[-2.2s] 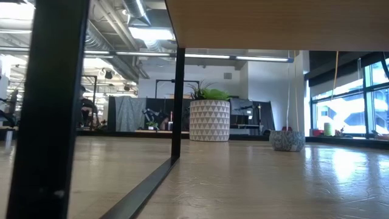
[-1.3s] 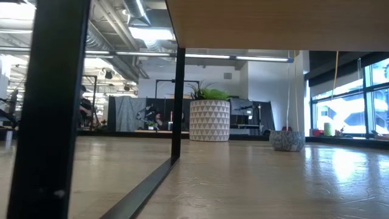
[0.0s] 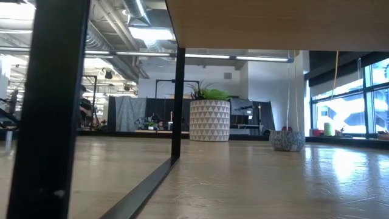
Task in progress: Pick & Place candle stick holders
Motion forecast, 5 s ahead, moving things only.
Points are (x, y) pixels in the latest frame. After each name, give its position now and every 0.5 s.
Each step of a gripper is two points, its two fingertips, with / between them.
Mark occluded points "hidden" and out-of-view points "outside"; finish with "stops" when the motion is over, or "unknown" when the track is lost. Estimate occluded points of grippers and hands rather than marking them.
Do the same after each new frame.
robot's left gripper: outside outside outside outside outside outside outside (221, 21)/(221, 20) (234, 51)/(234, 51) (247, 73)/(247, 73) (250, 26)/(250, 26)
robot's right gripper: outside outside outside outside outside outside outside outside outside outside (306, 16)/(306, 16)

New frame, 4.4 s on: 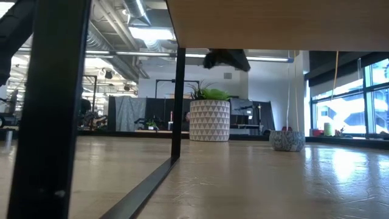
small gray patterned candle holder: (287, 141) (287, 141) (287, 141) (287, 141) (287, 141) (287, 141) (287, 141) (289, 141) (295, 140) (298, 137) (289, 107)
robot's left gripper: (246, 67)/(246, 67) (254, 51)/(254, 51) outside (152, 19)/(152, 19) (143, 23)/(143, 23) (143, 22)/(143, 22) (143, 22)/(143, 22) (142, 25)/(142, 25) (142, 25)/(142, 25) (142, 26)/(142, 26) (144, 30)/(144, 30)
robot's right gripper: outside (309, 17)/(309, 17) (277, 13)/(277, 13) (267, 28)/(267, 28) (277, 93)/(278, 94) (286, 106)/(295, 109) (286, 119)/(292, 120) (292, 127)/(298, 127) (300, 132)/(305, 133) (301, 132)/(301, 132) (302, 126)/(302, 126)

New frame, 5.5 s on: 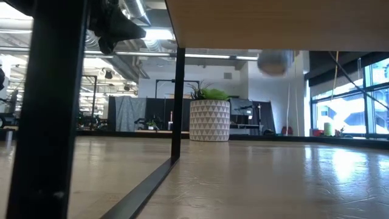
robot's left gripper: (145, 34)/(145, 34) (140, 29)/(140, 28) (133, 27)/(133, 26) (136, 35)/(136, 35) (137, 31)/(137, 31) (137, 31)/(137, 31) (138, 29)/(138, 29) (142, 15)/(142, 14) outside outside outside
robot's right gripper: (278, 65)/(278, 65) outside outside outside outside outside outside outside outside outside (259, 1)/(259, 1)

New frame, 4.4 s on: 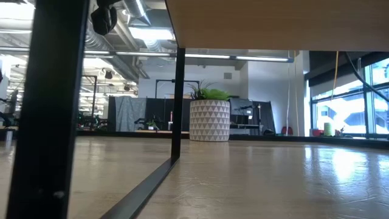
robot's left gripper: outside outside outside outside outside outside outside (146, 1)/(146, 1) (151, 12)/(151, 12) (153, 16)/(153, 16) (158, 22)/(158, 22)
robot's right gripper: outside (264, 2)/(264, 2) outside outside outside outside outside outside outside (255, 6)/(255, 6) (275, 21)/(275, 21)

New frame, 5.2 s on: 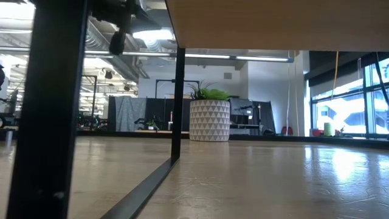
robot's left gripper: (160, 26)/(161, 26) (166, 39)/(166, 39) (168, 39)/(168, 39) (171, 35)/(171, 35) (174, 4)/(174, 4) outside outside outside stops
robot's right gripper: (280, 24)/(280, 24) (285, 36)/(285, 36) (285, 37)/(285, 37) outside outside outside outside outside outside outside outside

